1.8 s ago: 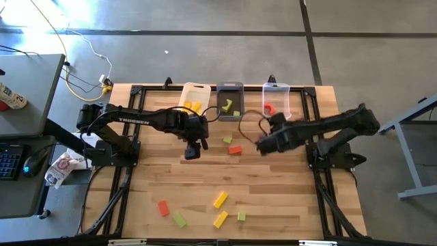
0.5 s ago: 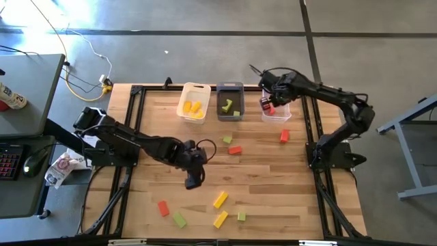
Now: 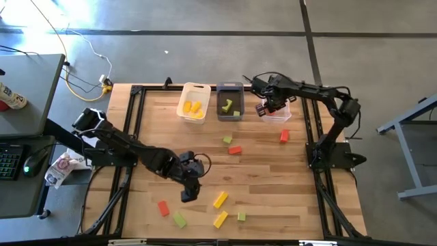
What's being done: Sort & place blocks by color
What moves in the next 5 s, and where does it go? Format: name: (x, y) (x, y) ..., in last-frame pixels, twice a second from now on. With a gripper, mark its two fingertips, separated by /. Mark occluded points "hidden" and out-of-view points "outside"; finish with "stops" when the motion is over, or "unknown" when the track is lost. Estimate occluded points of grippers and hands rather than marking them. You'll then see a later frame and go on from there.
robot's left gripper: (200, 176)/(201, 185) (188, 185)/(189, 194) (180, 190)/(180, 200) (179, 197)/(176, 207) (179, 202)/(175, 212) (180, 209)/(175, 219) (181, 214)/(176, 222) (182, 215)/(177, 223) (183, 215)/(181, 219) (187, 212)/(185, 215) (194, 201)/(193, 204)
robot's right gripper: (275, 109)/(276, 109) (275, 110)/(277, 109) (274, 110)/(278, 108) (269, 114)/(273, 112) (259, 129)/(263, 126) (244, 142)/(248, 139) (243, 144)/(247, 141) (243, 144)/(247, 141) (239, 153)/(243, 150) (237, 167)/(240, 163) (234, 182)/(236, 177)

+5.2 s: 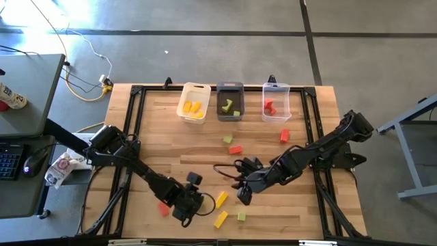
long green block: hidden hidden hidden (223, 167) (224, 165) (226, 161) (230, 150) (231, 136) hidden hidden hidden
robot's left gripper: (198, 195)/(197, 198) (205, 182)/(204, 185) (217, 172)/(216, 176) (223, 164)/(223, 168) (224, 160)/(224, 164) (224, 159)/(224, 163) (222, 157)/(222, 162) (213, 154)/(213, 160) stops
robot's right gripper: (232, 185)/(235, 181) (231, 184)/(234, 179) (226, 174)/(231, 167) (225, 170)/(231, 164) (226, 166)/(228, 164) (228, 165)/(228, 165) (233, 153)/(234, 152) (235, 135)/(235, 134) (239, 116)/(239, 116) (236, 108)/(237, 107) (235, 110)/(236, 110)

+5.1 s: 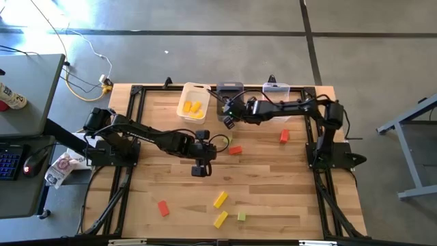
robot's left gripper: (211, 152)/(211, 157) (210, 152)/(209, 157) (205, 156)/(204, 161) (201, 167)/(200, 172) (197, 175)/(196, 180) (193, 184)/(193, 189) (188, 191)/(188, 197) stops
robot's right gripper: (235, 111)/(235, 110) (234, 110)/(238, 107) (232, 119)/(237, 115) (230, 141)/(234, 136) (231, 162)/(234, 156) (230, 183)/(230, 174) (225, 197)/(221, 187) (224, 206)/(218, 197) (225, 206)/(219, 197) (225, 203)/(220, 195) (223, 200)/(222, 198)

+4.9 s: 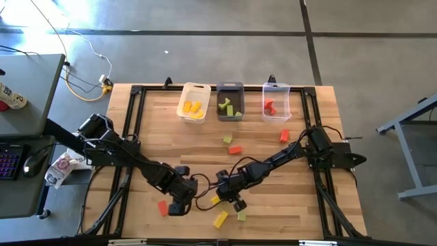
long yellow block: (218, 198) (218, 198) (220, 195) (222, 190) (222, 183) (220, 175) (215, 173) (216, 166) (215, 166) (214, 163) (211, 148)
robot's left gripper: (188, 193)/(187, 198) (192, 187)/(191, 192) (198, 179)/(197, 185) (207, 176)/(207, 181) (206, 167)/(207, 173) (208, 164)/(209, 171) (208, 163)/(209, 170) (210, 166)/(210, 171) (211, 167)/(211, 169) (211, 167)/(211, 168) (207, 156)/(208, 157)
robot's right gripper: (223, 200)/(222, 198) (223, 200)/(222, 198) (225, 197)/(224, 194) (225, 192)/(225, 189) (225, 186)/(225, 183) (223, 174)/(224, 171) (217, 173)/(217, 171) (215, 166)/(215, 163) (214, 167)/(214, 164) (213, 168)/(214, 162) (214, 166)/(216, 159)

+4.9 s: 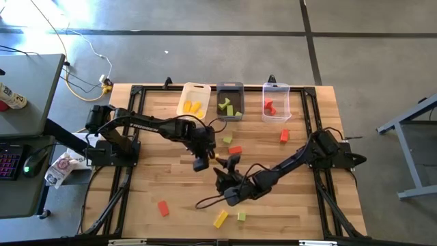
long yellow block: (212, 154) (206, 131) (201, 110) (197, 103) (196, 100) (195, 105) stops
robot's left gripper: (208, 158)/(208, 159) (203, 137)/(204, 139) (196, 113)/(196, 114) (190, 101)/(190, 102) (191, 102)/(192, 103) (191, 102)/(193, 104) (191, 100)/(194, 104) (188, 102)/(190, 107) (189, 114)/(191, 119) stops
robot's right gripper: (214, 167)/(216, 160) (213, 159)/(215, 151) (214, 153)/(216, 144) (222, 146)/(223, 138) (232, 141)/(233, 133) (233, 152)/(233, 144) (235, 153)/(234, 146) (235, 155)/(234, 147) (235, 154)/(235, 147) (235, 155)/(235, 149) (236, 154)/(236, 150)

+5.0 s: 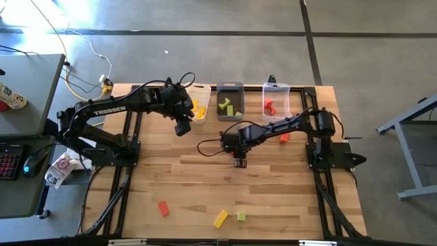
robot's left gripper: (190, 115)/(191, 120) (190, 115)/(192, 120) (190, 116)/(192, 121) (192, 120)/(193, 126) (196, 124)/(197, 129) (202, 127)/(202, 133) (209, 135)/(208, 141) (215, 141)/(214, 147) (220, 144)/(219, 149) (223, 140)/(221, 146) (226, 129)/(224, 138)
robot's right gripper: (236, 154)/(236, 150) (244, 147)/(244, 144) (253, 134)/(254, 131) (262, 120)/(264, 117) (270, 109)/(273, 106) (276, 105)/(279, 104) (274, 106)/(277, 105) (273, 106)/(280, 103) (272, 106)/(279, 103) (269, 107)/(277, 104) (266, 112)/(273, 108)

